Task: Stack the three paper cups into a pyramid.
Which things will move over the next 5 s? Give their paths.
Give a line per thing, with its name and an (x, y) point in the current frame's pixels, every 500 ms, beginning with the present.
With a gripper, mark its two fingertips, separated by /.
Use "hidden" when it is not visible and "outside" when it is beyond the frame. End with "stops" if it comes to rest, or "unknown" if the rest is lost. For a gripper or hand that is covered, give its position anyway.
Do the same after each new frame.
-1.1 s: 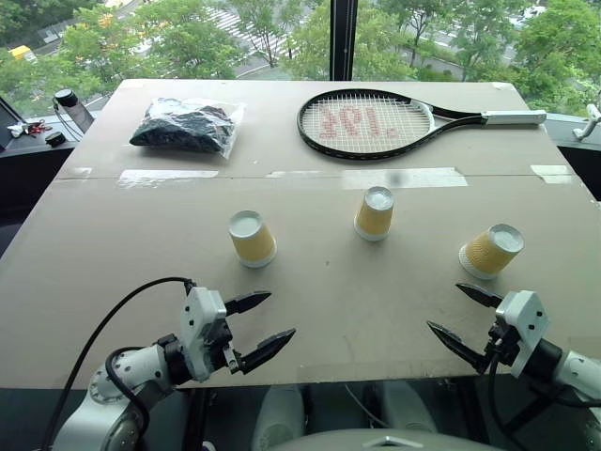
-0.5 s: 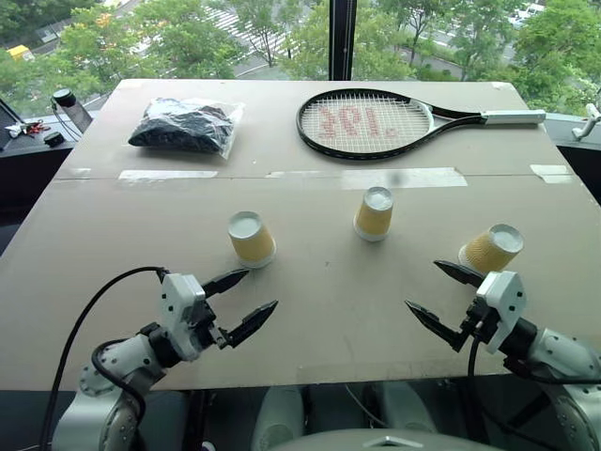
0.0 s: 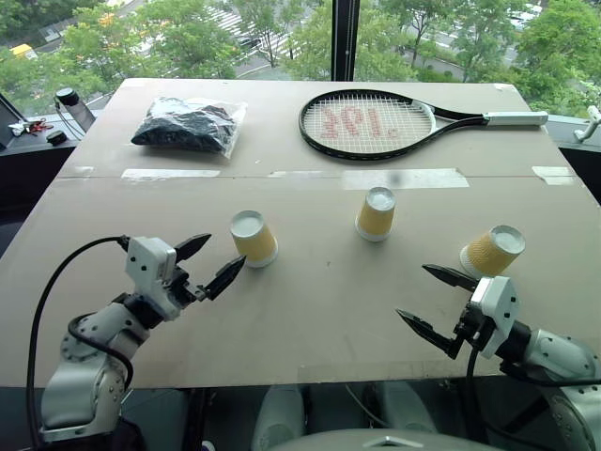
yellow paper cup: (253, 239) (253, 239) (272, 231) (330, 224) stops
yellow paper cup: (375, 214) (375, 214) (375, 214) (375, 214) (375, 214) (375, 214) (375, 213) (376, 212) (376, 230) (366, 246) (363, 239)
left gripper: (211, 234)/(247, 256) (238, 210)/(269, 234) (263, 205)/(289, 224) (327, 197)/(348, 219) (320, 201)/(341, 226) (298, 213)/(319, 243) (271, 231)/(291, 265) (243, 249)/(262, 288) (240, 247)/(258, 286) stops
right gripper: (422, 266)/(395, 310) (419, 267)/(393, 316) (418, 271)/(394, 331) (431, 272)/(402, 325) (438, 258)/(402, 306) (427, 240)/(394, 277) (407, 218)/(379, 243) (387, 196)/(364, 209) (387, 209)/(366, 231) (377, 225)/(356, 248) (377, 216)/(355, 241)

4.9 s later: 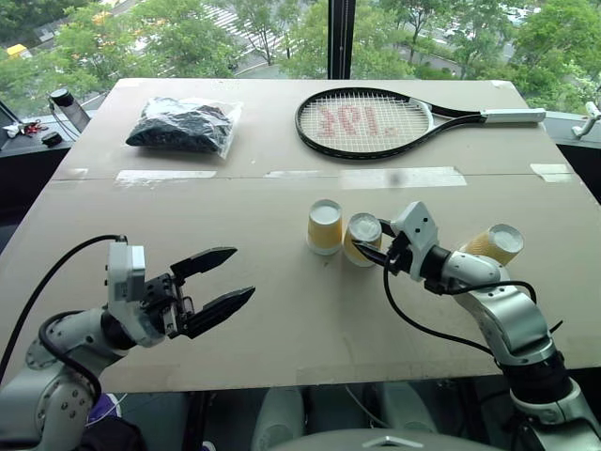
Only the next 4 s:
yellow paper cup: (490, 252) (490, 252) (490, 252) (490, 252) (475, 228) (367, 181) (354, 191) (352, 195) (351, 197)
left gripper: (238, 249)/(255, 288) (245, 251)/(262, 290) (266, 253)/(276, 297) (281, 256)/(283, 311) (281, 256)/(285, 308) (225, 244)/(239, 286) (193, 252)/(212, 295) (211, 252)/(231, 291) (235, 252)/(256, 282)
right gripper: (374, 219)/(352, 241) (392, 204)/(365, 241) (486, 206)/(444, 232) (509, 231)/(476, 241) (496, 208)/(464, 221) (380, 146)/(355, 182) (360, 156)/(341, 192) (398, 181)/(377, 221) (449, 209)/(424, 254)

